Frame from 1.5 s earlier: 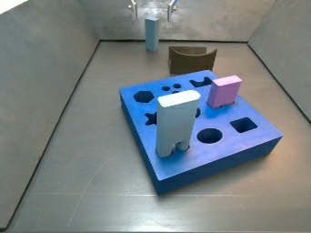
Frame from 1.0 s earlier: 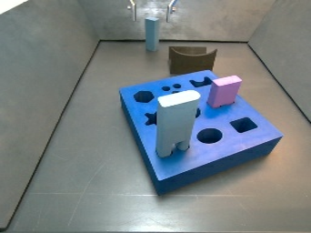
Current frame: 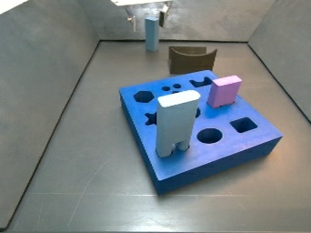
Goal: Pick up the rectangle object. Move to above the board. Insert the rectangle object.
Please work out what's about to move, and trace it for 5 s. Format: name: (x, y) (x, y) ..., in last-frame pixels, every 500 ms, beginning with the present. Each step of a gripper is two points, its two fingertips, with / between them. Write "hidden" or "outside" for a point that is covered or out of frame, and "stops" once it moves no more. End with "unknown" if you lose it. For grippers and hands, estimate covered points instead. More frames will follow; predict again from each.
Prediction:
gripper: (161, 28)/(137, 32) (158, 27)/(136, 32) (153, 24)/(132, 29) (155, 11)/(134, 15) (158, 1)/(138, 6) (161, 1)/(142, 5) (163, 6)/(146, 10) (160, 14)/(143, 19) (159, 26)/(142, 32) (158, 29)/(142, 35) (154, 37)/(146, 40)

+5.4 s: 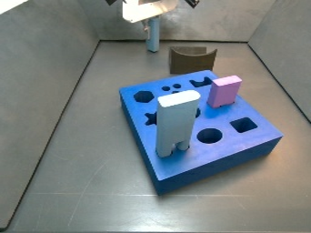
light blue rectangular block: (153, 35) (152, 34) (147, 30) (139, 13) (132, 2) hidden hidden hidden hidden (140, 14) (143, 16)
gripper: (156, 36)/(148, 39) (156, 36)/(149, 39) (149, 31)/(141, 34) (142, 16)/(133, 18) (135, 1)/(126, 3) outside outside outside outside outside (164, 33)/(140, 32)

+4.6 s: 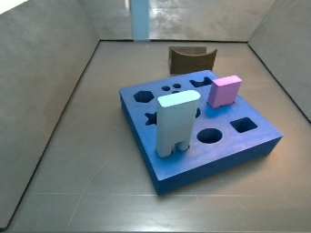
light blue rectangular block: (140, 14) (144, 17) (147, 20) (150, 23) (156, 23) (165, 23) (180, 26) (194, 28) (206, 29) (219, 36) (232, 45)
gripper: (151, 8)/(129, 9) (164, 33)/(140, 32) (166, 29)/(141, 27) (167, 23)/(142, 22) (166, 24)/(142, 21) (184, 24)/(158, 22) (199, 26)/(172, 23) (210, 29)/(182, 25) (223, 31)/(194, 26) (236, 52)/(207, 46) (251, 60)/(220, 53)

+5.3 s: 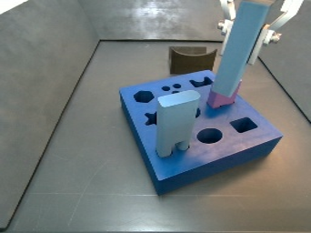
light blue rectangular block: (239, 50) (231, 57) (224, 62) (226, 68) (229, 67) (245, 54) (254, 55) (259, 69) (254, 81) (251, 92) (259, 92)
gripper: (254, 63)/(225, 55) (245, 71)/(220, 60) (235, 82)/(217, 69) (236, 86)/(220, 73) (240, 86)/(225, 72) (258, 72)/(240, 60) (267, 72)/(248, 61) (272, 83)/(253, 73) (264, 97)/(247, 86) (265, 112)/(247, 99) (273, 108)/(255, 96)

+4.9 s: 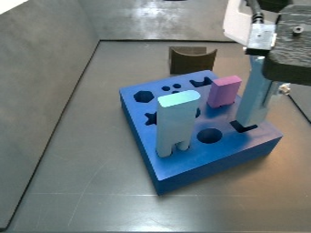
light blue rectangular block: (259, 92) (259, 91) (258, 92) (256, 97) (253, 103) (252, 105) (254, 113) (260, 126) stops
blue board with shaped holes: (195, 126) (195, 126) (195, 126) (195, 126) (195, 126) (195, 126) (197, 129) (203, 134) stops
pale blue two-pronged peg: (177, 124) (177, 124) (177, 124) (177, 124) (177, 124) (177, 124) (178, 126) (181, 131) stops
purple peg: (224, 92) (224, 92) (224, 92) (224, 92) (224, 92) (223, 92) (226, 95) (233, 100) stops
gripper: (273, 106)/(255, 94) (272, 111)/(255, 100) (272, 105)/(255, 95) (272, 105)/(255, 94) (267, 114)/(251, 102) (264, 115)/(248, 102) (262, 131)/(247, 117) (267, 144)/(252, 129) stops

